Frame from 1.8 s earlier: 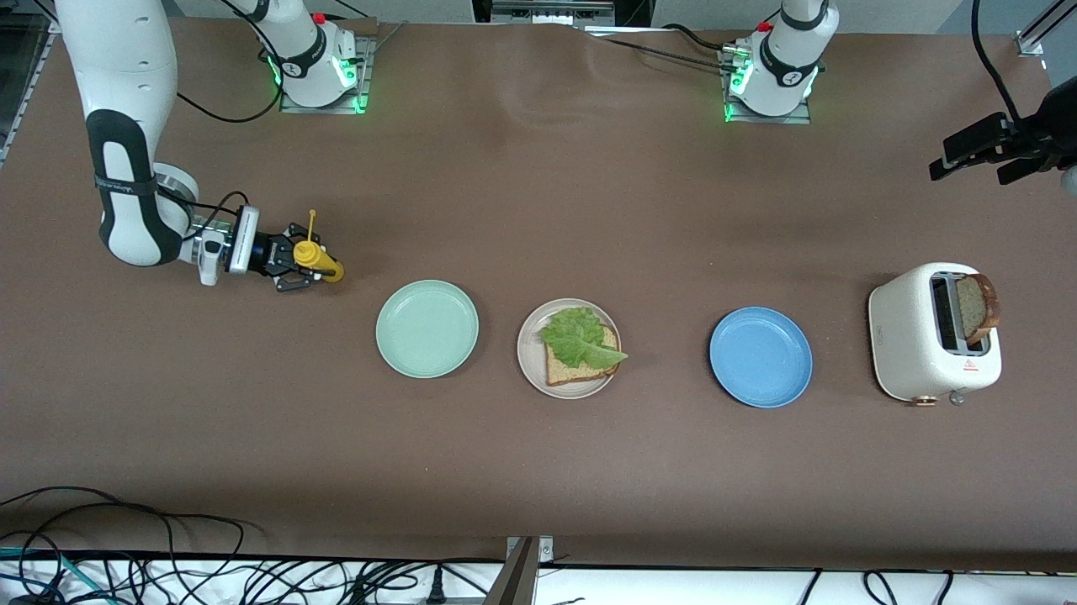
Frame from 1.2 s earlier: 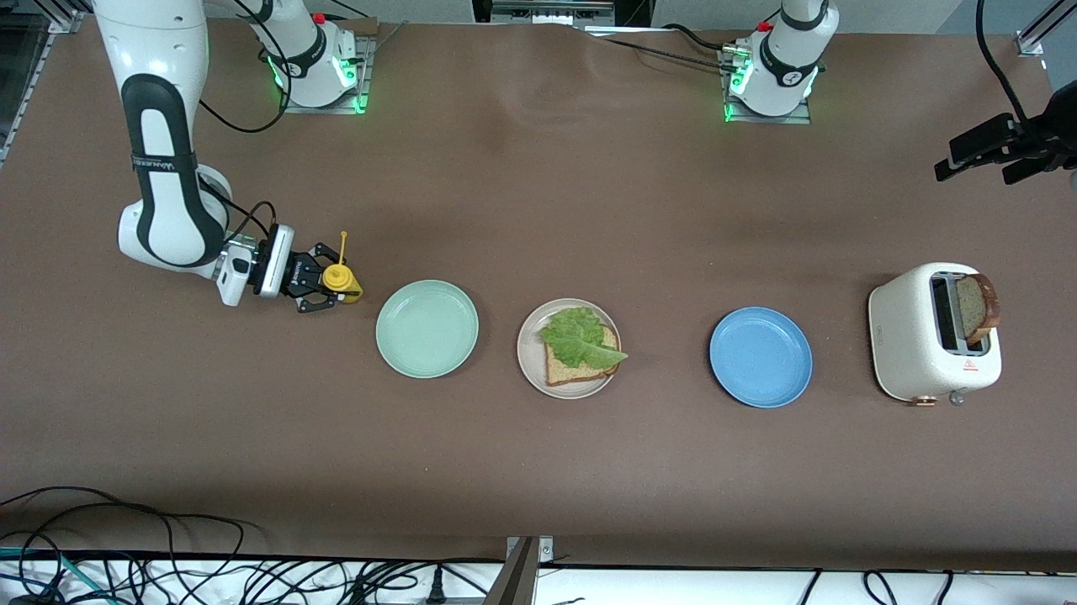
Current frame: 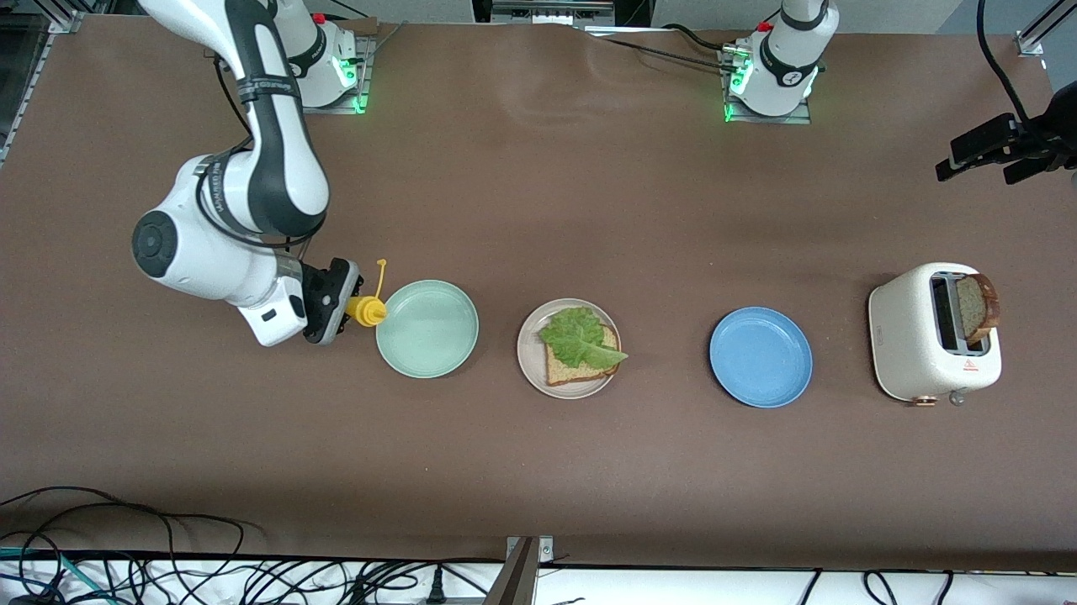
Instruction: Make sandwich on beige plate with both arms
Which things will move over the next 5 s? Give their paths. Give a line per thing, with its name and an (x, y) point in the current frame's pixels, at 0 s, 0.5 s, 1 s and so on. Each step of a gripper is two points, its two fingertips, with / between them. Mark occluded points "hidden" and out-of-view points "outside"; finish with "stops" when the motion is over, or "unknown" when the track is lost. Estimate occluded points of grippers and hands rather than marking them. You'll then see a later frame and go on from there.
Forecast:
yellow mustard bottle: (363, 309) (400, 311) (440, 317) (444, 325) (443, 326) (475, 335) (492, 341) (484, 342) (425, 338) (327, 348) (291, 327)
robot's left gripper: (940, 173)/(1003, 176) (941, 173)/(1004, 176) (941, 173)/(1004, 176) (942, 173)/(1005, 176) (942, 173)/(1005, 176) (942, 173)/(1005, 176) (942, 173)/(1005, 176) (943, 173)/(1005, 176) (942, 173)/(1005, 176) (947, 174)/(1010, 176) (970, 181)/(1034, 179)
robot's right gripper: (359, 314)/(362, 306) (376, 314)/(379, 307) (417, 325)/(420, 317) (433, 335)/(436, 328) (442, 338)/(444, 330) (476, 338)/(477, 331) (490, 352)/(491, 346) (486, 354)/(486, 348) (422, 350)/(425, 343) (305, 345)/(311, 337) (280, 323)/(286, 316)

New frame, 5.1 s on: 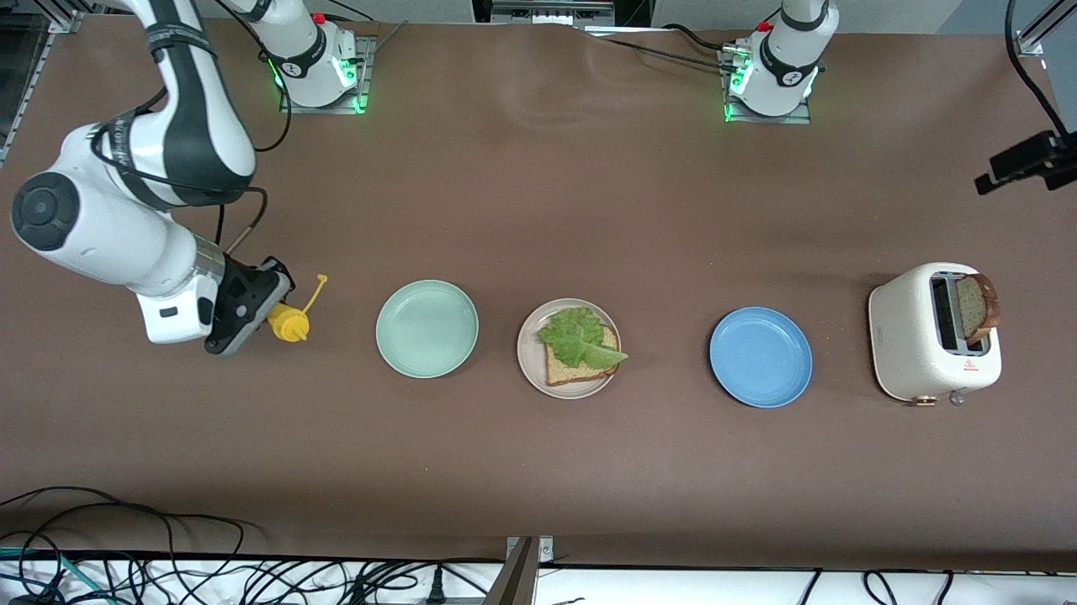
yellow mustard bottle: (288, 323) (260, 296) (273, 269) (283, 256) (292, 249) (294, 247) (291, 252) (288, 263) (293, 249) stops
toasted bread slice: (973, 309) (973, 309) (973, 309) (973, 309) (973, 309) (973, 309) (985, 306) (1000, 280) (886, 287) (718, 285) (600, 299)
robot's left gripper: (979, 186)/(1044, 182) (993, 243)/(1057, 232) (981, 281)/(1041, 280) (955, 287)/(1011, 288) (947, 288)/(998, 289) (962, 288)/(980, 290) (985, 284)/(992, 284) (1016, 245)/(1021, 246) (910, 256)/(914, 257) (719, 254)/(722, 255) (605, 272)/(608, 272)
robot's right gripper: (281, 318)/(287, 311) (272, 297)/(275, 290) (291, 280)/(292, 272) (302, 265)/(303, 258) (310, 256)/(310, 249) (313, 254)/(313, 247) (302, 273)/(305, 245) (271, 294)/(275, 252) (264, 295)/(269, 251) (259, 297)/(263, 252) (205, 300)/(213, 253)

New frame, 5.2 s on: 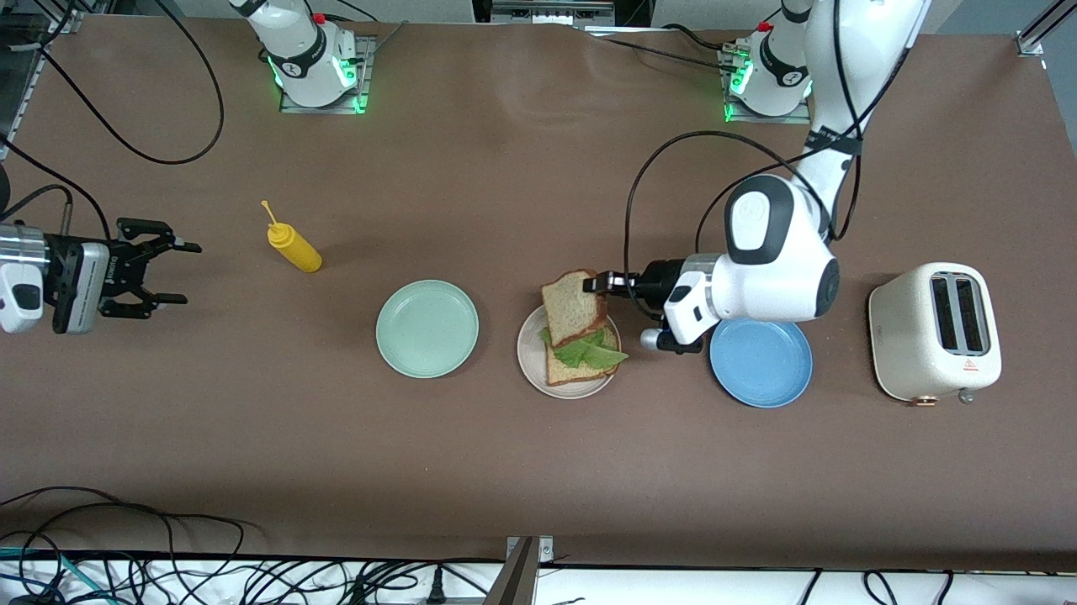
toasted bread slice: (574, 308) (570, 332) (570, 345) (577, 348) stops
robot's left gripper: (586, 284)/(589, 285) (576, 315)/(579, 316) (583, 324)/(590, 324) (595, 332)/(622, 329) (656, 346)/(689, 347) (811, 289)/(861, 298) (918, 165)/(988, 171) (937, 147)/(1010, 150) (939, 158)/(1013, 162) (954, 177)/(1030, 180) (952, 175)/(1027, 178)
robot's right gripper: (187, 297)/(200, 250) (148, 267)/(186, 228) (150, 242)/(211, 229) (159, 249)/(221, 246) (154, 243)/(214, 255) (164, 245)/(223, 257) stops

